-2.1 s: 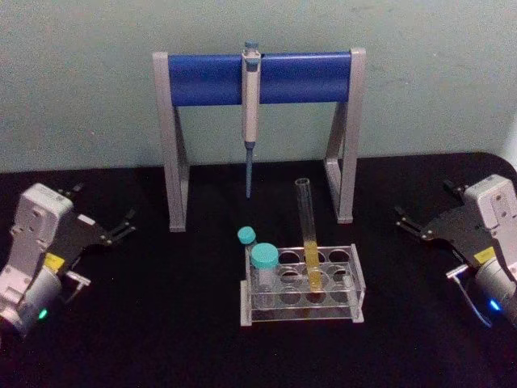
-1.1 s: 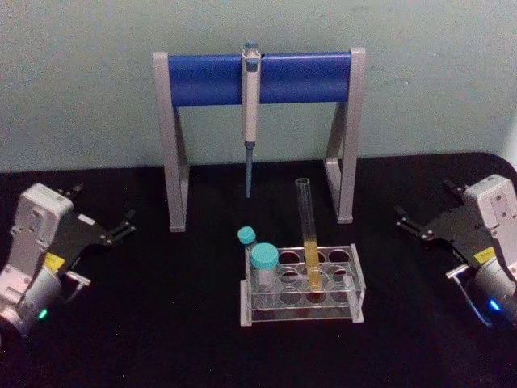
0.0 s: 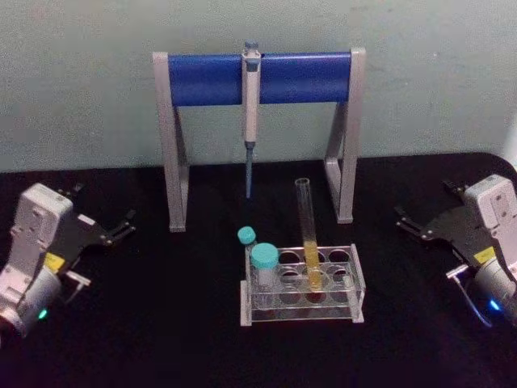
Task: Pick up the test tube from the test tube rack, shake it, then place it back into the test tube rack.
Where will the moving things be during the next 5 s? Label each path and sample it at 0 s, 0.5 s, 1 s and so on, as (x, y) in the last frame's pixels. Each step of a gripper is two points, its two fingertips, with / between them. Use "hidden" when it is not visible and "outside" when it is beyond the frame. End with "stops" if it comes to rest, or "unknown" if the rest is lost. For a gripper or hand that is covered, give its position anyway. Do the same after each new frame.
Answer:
robot's right gripper: (401, 207)/(447, 182) (401, 207)/(447, 182) (401, 207)/(447, 182) (384, 209)/(429, 183) (350, 223)/(389, 196) (325, 237)/(357, 208) (299, 234)/(328, 204) (285, 231)/(313, 201) (284, 231)/(312, 200) (288, 225)/(307, 205) (296, 219)/(303, 211)

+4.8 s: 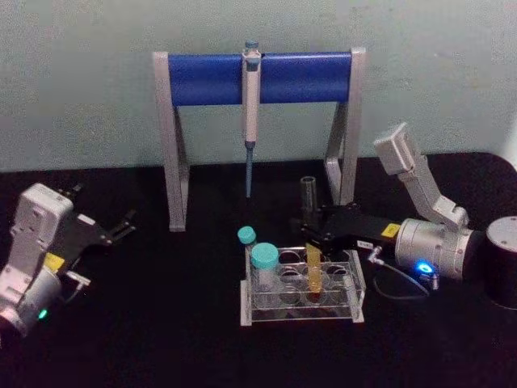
glass test tube with yellow liquid: (311, 235) (313, 234) (311, 230) (318, 200) (314, 176) (312, 171) (311, 176) (322, 178) (328, 199) (302, 196) (311, 178)
robot's right gripper: (294, 220)/(304, 210) (296, 219)/(303, 211) (295, 215)/(302, 208) (303, 192)/(311, 184) (298, 157)/(306, 148) (296, 155)/(304, 147) (294, 162)/(302, 153) (301, 161)/(309, 152) (318, 181)/(326, 173) (282, 186)/(289, 177) (297, 158)/(305, 150)

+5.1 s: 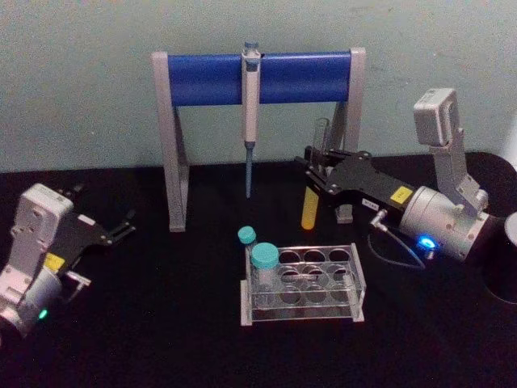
glass test tube with yellow liquid: (315, 174) (331, 187) (341, 195) (345, 193) (348, 190) (320, 195) (317, 178) (328, 170) (331, 178) (328, 196) (323, 207)
robot's right gripper: (301, 157)/(309, 149) (321, 158)/(329, 150) (304, 185)/(313, 176) (303, 153)/(312, 145) (332, 163)/(341, 156) (307, 182)/(316, 174) (298, 158)/(307, 150) (317, 153)/(327, 146) (320, 155)/(329, 148) (313, 184)/(323, 177) (308, 191)/(317, 184)

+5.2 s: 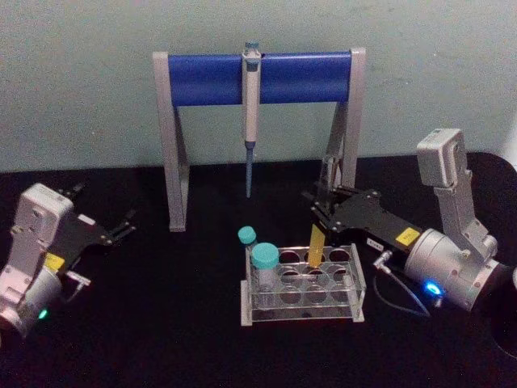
glass test tube with yellow liquid: (322, 212) (322, 219) (322, 228) (320, 234) (319, 238) (316, 239) (312, 235) stops
robot's right gripper: (308, 193)/(317, 185) (309, 203)/(318, 196) (309, 210)/(318, 203) (307, 218)/(316, 211) (305, 226)/(313, 219) (304, 226)/(314, 219) (294, 233)/(321, 211) (290, 236)/(327, 206) (307, 193)/(347, 164) (350, 174)/(396, 148) (375, 211)/(423, 192)

